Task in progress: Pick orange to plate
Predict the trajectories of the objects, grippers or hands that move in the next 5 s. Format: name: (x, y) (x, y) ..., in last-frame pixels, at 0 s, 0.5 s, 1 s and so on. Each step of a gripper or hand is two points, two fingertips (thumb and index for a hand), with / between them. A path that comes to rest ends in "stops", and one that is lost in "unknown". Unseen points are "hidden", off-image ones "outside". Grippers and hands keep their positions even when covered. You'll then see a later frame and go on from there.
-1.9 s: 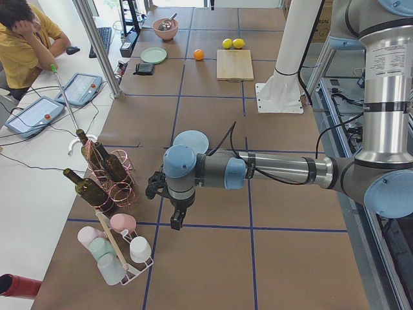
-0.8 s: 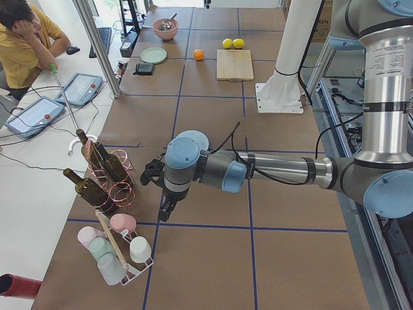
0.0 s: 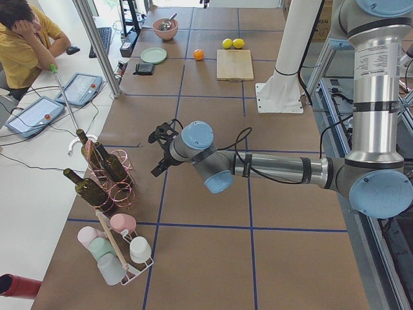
light blue plate: (191, 143) (191, 143) (191, 143) (191, 143) (190, 144) (190, 145) (188, 133) (184, 111) (184, 97) (188, 95) (192, 94)
robot's left gripper: (155, 172)/(171, 157) (172, 169)/(179, 153) (179, 168)/(181, 155) (182, 166)/(183, 154) (186, 163)/(187, 155) (187, 162)/(188, 157) (187, 149)/(187, 148) (179, 119)/(179, 118) (187, 104)/(187, 104) (191, 104)/(191, 103) (187, 106)/(189, 98)

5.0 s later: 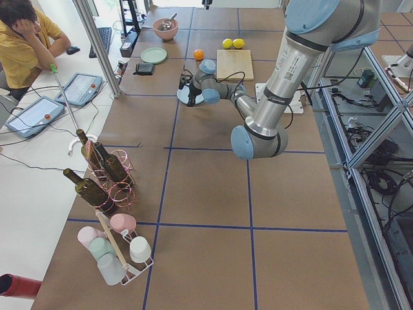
orange fruit: (199, 55) (199, 55) (199, 55) (199, 55) (199, 55) (199, 55) (199, 55) (199, 55) (199, 55) (197, 56) (194, 65)
human hand on the left: (34, 25)/(27, 19) (35, 24)/(28, 19) (33, 24)/(27, 17) (26, 23)/(23, 16) (19, 23)/(19, 14) stops
human hand on the right: (38, 22)/(33, 15) (39, 24)/(34, 17) (38, 23)/(34, 17) (36, 19)/(31, 15) (33, 16)/(28, 13) stops
robot's left gripper: (188, 106)/(189, 98) (170, 123)/(179, 112) (159, 182)/(173, 167) (186, 226)/(195, 204) (191, 228)/(198, 205) stops
robot's right gripper: (206, 11)/(202, 7) (203, 12)/(199, 7) (201, 15)/(196, 11) (195, 24)/(191, 19) (195, 43)/(192, 36) (195, 54)/(193, 46) (196, 57)/(194, 49) (198, 60)/(196, 51) (199, 62)/(197, 53) (197, 62)/(195, 55) (193, 68)/(192, 62)

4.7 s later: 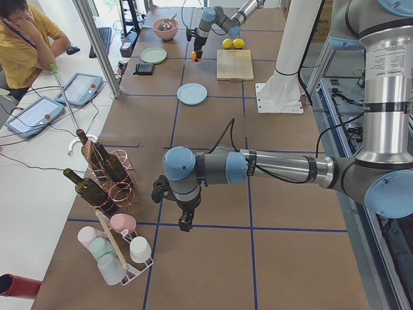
orange fruit: (196, 56) (193, 71) (191, 81) (192, 85) (193, 89) stops
robot's right gripper: (195, 63)/(194, 56) (190, 75)/(190, 68) (190, 89)/(190, 81) (192, 93)/(193, 85) (191, 95)/(192, 88) (190, 95)/(192, 86) (183, 76)/(184, 67) (182, 37)/(179, 29) (197, 16)/(193, 10) (209, 10)/(207, 4) (212, 10)/(209, 4)

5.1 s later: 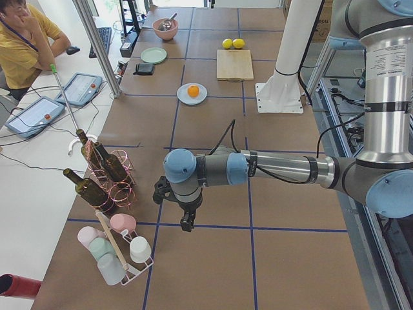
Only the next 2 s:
human hand on the left: (18, 23)/(16, 16) (24, 20)/(26, 13) stops

